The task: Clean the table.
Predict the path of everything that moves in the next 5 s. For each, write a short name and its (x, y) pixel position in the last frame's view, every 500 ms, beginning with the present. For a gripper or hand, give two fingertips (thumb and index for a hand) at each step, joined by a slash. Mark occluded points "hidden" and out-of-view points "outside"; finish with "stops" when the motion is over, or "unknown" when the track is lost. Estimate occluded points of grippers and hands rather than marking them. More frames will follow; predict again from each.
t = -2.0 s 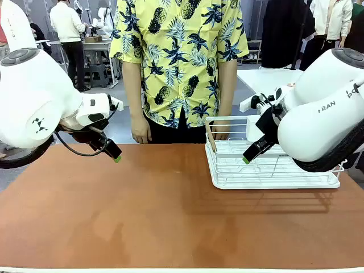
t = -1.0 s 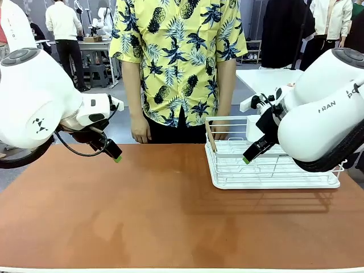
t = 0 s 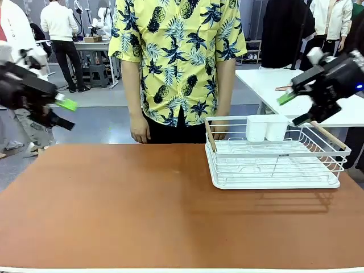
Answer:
pink lint roller: (292, 88) (292, 88) (292, 88) (292, 88) (292, 88) (292, 88) (292, 88) (291, 86) (289, 81) (259, 75) (212, 80)
hand on the left: (149, 139)/(145, 143) (149, 139)/(144, 143) (148, 140)/(143, 144) (148, 141)/(142, 145) (147, 142)/(142, 147) (180, 132)/(175, 138) (213, 123)/(208, 129) (231, 117)/(226, 124) (222, 119)/(217, 125) (212, 102)/(207, 108) (212, 75)/(211, 82)
hand on the right: (213, 135)/(216, 140) (212, 135)/(215, 140) (211, 134)/(215, 138) (211, 129)/(215, 134) (212, 125)/(215, 130) (236, 111)/(242, 114) (261, 97)/(269, 99) (279, 85)/(284, 88) (288, 79)/(284, 84) (259, 73)/(258, 78) (215, 75)/(217, 79)
robot's left gripper: (85, 116)/(81, 131) (19, 103)/(32, 133) outside outside stops
robot's right gripper: (292, 126)/(276, 108) (336, 113)/(335, 80) outside outside stops

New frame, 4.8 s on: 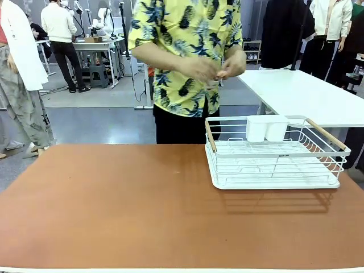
pink lint roller: (215, 79) (206, 80) (209, 84) (253, 96) (271, 100) (272, 99) (272, 99) (272, 98) (272, 98) (272, 99) (274, 101)
hand on the left: (217, 75)/(216, 81) (205, 76)/(204, 84) (189, 84)/(188, 92) (158, 118)/(158, 124) (145, 133)/(145, 138) (143, 134)/(143, 140) (141, 136)/(140, 142) (140, 137)/(139, 143) stops
hand on the right: (219, 74)/(221, 78) (210, 76)/(212, 81) (212, 81)/(213, 87) (257, 91)/(253, 100) (275, 95)/(268, 104) (275, 93)/(268, 103) (275, 92)/(268, 102) (275, 91)/(268, 102) (275, 90)/(268, 101) (275, 92)/(268, 103) (277, 94)/(270, 105)
robot's right gripper: outside outside outside outside outside outside outside outside (329, 98)/(318, 64) (309, 101)/(299, 68) (299, 108)/(289, 77)

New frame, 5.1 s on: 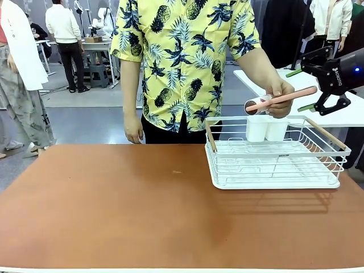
white dish rack: (275, 154) (275, 154) (275, 154) (275, 154) (275, 154) (275, 154) (275, 154) (275, 154) (275, 154) (275, 150) (241, 133)
hand on the left: (142, 139)/(139, 143) (142, 139)/(139, 143) (142, 139)/(140, 143) (143, 139)/(140, 144) (144, 139)/(141, 144) (146, 139)/(143, 144) (153, 137)/(151, 143) (172, 134)/(173, 139) (205, 136)/(201, 153) (217, 138)/(206, 151) (186, 125)/(179, 137)
hand on the right: (277, 94)/(270, 105) (279, 97)/(273, 107) (278, 95)/(273, 106) (261, 94)/(256, 103) (239, 93)/(235, 100) (224, 101)/(221, 105) (236, 130)/(235, 136) (262, 120)/(265, 129) (313, 133)/(316, 148) (312, 128)/(316, 146) (282, 118)/(286, 132)
robot's right gripper: (299, 109)/(288, 78) (291, 100)/(288, 92) stops

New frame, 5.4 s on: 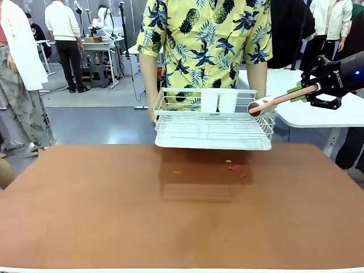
pink lint roller: (276, 102) (278, 103) (296, 113) (285, 121) (281, 124) (275, 136) (271, 153) (268, 152) (265, 152) (265, 154) (265, 156)
white dish rack: (213, 120) (198, 109) (183, 97) (168, 85) (172, 79) (188, 80) (181, 82) (180, 82) (179, 81) (176, 82) (175, 82)
hand on the left: (160, 115)/(157, 126) (155, 102)/(147, 114) (146, 92)/(138, 104) (136, 82)/(130, 92) (140, 77)/(136, 88) (152, 77)/(148, 88) (149, 76)/(142, 86) (148, 76)/(141, 86) (147, 76)/(140, 86) stops
hand on the right: (258, 110)/(262, 121) (241, 99)/(246, 111) (222, 90)/(227, 102) (207, 80)/(211, 91) (210, 74)/(214, 85) (222, 75)/(226, 85) (216, 77)/(221, 88) (215, 76)/(219, 88) stops
robot's right gripper: (292, 100)/(290, 93) (294, 101)/(291, 95) (312, 104)/(306, 99) (297, 112)/(292, 109) (295, 113)/(290, 110) (288, 125)/(284, 122) (283, 142)/(279, 140) (280, 141)/(277, 139) (278, 143)/(274, 140) (277, 145)/(273, 143) (278, 147)/(274, 144)

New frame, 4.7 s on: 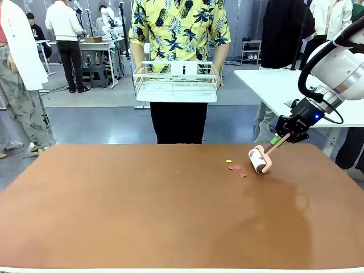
pink lint roller: (265, 155) (265, 156) (266, 156) (264, 156) (252, 157) (237, 157) (226, 157) (223, 156) (226, 150) (230, 142) (241, 135)
larger red paper scrap: (237, 167) (237, 167) (237, 167) (237, 167) (237, 167) hidden (220, 158) (214, 158) (218, 153) (222, 145) (233, 138)
small red paper scrap: (231, 168) (231, 168) (231, 168) (231, 168) (231, 168) hidden hidden (219, 158) (222, 153) (226, 145) (237, 138)
robot's right gripper: (277, 146)/(274, 143) (277, 147)/(274, 145) (278, 147)/(275, 145) (277, 148)/(273, 145) (264, 149)/(260, 146) (249, 150)/(246, 147) (237, 150)/(233, 148) (234, 149)/(231, 147) (237, 140)/(233, 138) (243, 127)/(238, 124) (250, 128)/(245, 125)

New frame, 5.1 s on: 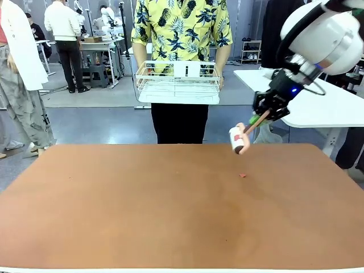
pink lint roller: (245, 134) (295, 129) (313, 135) (312, 140) (306, 148) (296, 156) (283, 162) (270, 168) (250, 170) (225, 170) (207, 171)
larger red paper scrap: (237, 137) (286, 134) (303, 140) (303, 145) (297, 152) (286, 160) (274, 166) (261, 172) hidden (224, 171) hidden
small red paper scrap: (241, 136) (291, 133) (309, 140) (308, 144) (302, 152) (292, 159) (279, 165) (266, 171) (242, 174) hidden hidden
small red paper scrap: (242, 175) (242, 175) (242, 175) (242, 175) (242, 175) (242, 175) (242, 175) (242, 175) hidden (220, 165) hidden
robot's right gripper: (256, 126)/(252, 123) (320, 114)/(314, 112) (326, 126)/(320, 124) (327, 125)/(321, 124) (321, 136)/(315, 135) (311, 147)/(306, 145) (297, 152)/(292, 150) (282, 159)/(277, 157) (263, 162)/(259, 159) (239, 164)/(235, 161) (218, 167)/(215, 163)

